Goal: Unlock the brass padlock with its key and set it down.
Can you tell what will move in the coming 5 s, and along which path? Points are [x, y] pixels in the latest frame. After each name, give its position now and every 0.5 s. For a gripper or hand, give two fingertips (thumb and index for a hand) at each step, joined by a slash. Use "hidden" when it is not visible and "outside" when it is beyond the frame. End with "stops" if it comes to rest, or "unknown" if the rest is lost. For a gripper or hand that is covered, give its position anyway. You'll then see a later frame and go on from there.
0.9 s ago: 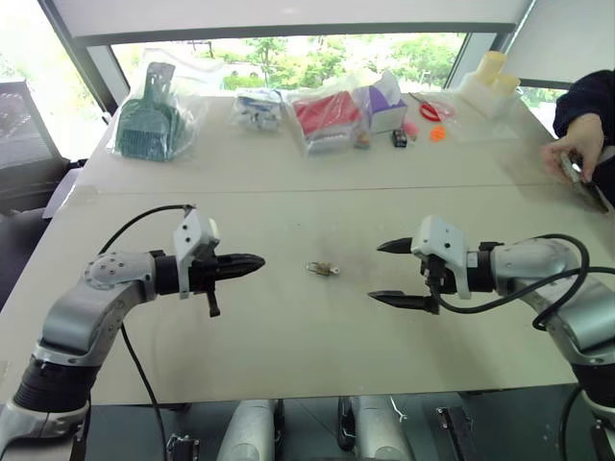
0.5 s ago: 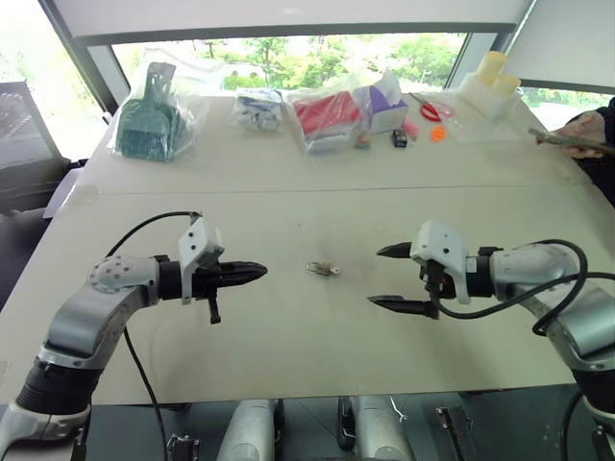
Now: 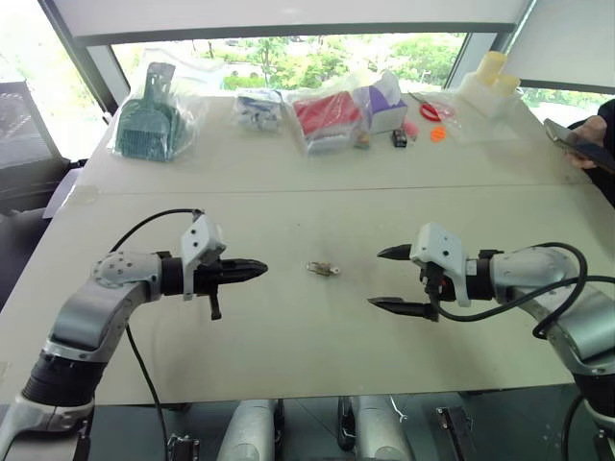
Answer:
brass padlock: [319, 268] [319, 268] [319, 268] [322, 268] [322, 263] [315, 245] [317, 243] [318, 238] [313, 239] stops
small silver key: [334, 270] [334, 270] [334, 270] [337, 270] [338, 265] [332, 247] [333, 244] [335, 241] [328, 240] [330, 238] hidden
smartphone: [581, 146] [584, 140] [587, 140] [592, 142] [596, 143] [595, 144] [596, 143] [597, 144] [595, 143] stops
left gripper: [267, 266]/[268, 269] [287, 230]/[291, 255] [315, 248]/[313, 280] [329, 260]/[327, 284] [328, 257]/[330, 271] [320, 238]/[320, 254] [321, 237]/[322, 251] [324, 232]/[323, 247] [317, 233]/[317, 248] [318, 232]/[318, 246] [316, 223]/[317, 239]
right gripper: [377, 255]/[367, 300] [379, 252]/[368, 296] [383, 256]/[370, 301] [386, 258]/[371, 303] [374, 246]/[362, 291] [343, 217]/[338, 262] [333, 235]/[333, 248] [333, 238]/[332, 243] [333, 228]/[335, 246] [323, 213]/[325, 248] [318, 215]/[318, 245]
human hand: [571, 134]/[569, 157] [578, 134]/[568, 144] [585, 134]/[571, 143] [592, 138]/[577, 144] [596, 141]/[581, 146] [596, 142]/[581, 147] [597, 141]/[581, 147] [598, 141]/[583, 148] [593, 137]/[576, 147] [591, 132]/[572, 145] [591, 131]/[571, 145]

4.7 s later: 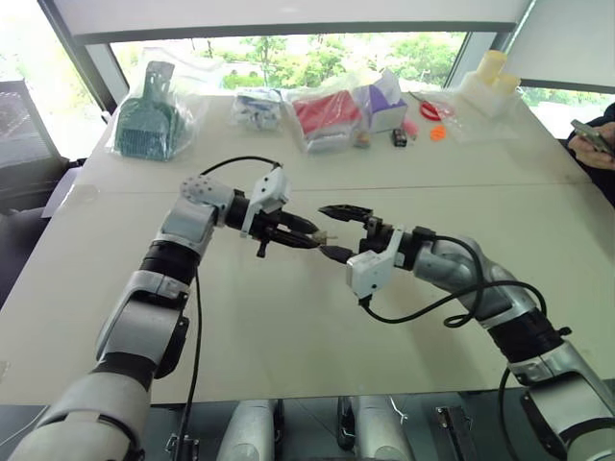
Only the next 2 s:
left gripper: [319, 230]/[320, 245] [314, 219]/[314, 236] [309, 207]/[309, 227] [308, 225]/[308, 228] [312, 234]/[312, 237]
right gripper: [318, 209]/[318, 248] [317, 218]/[319, 244] [316, 227]/[319, 240] stops

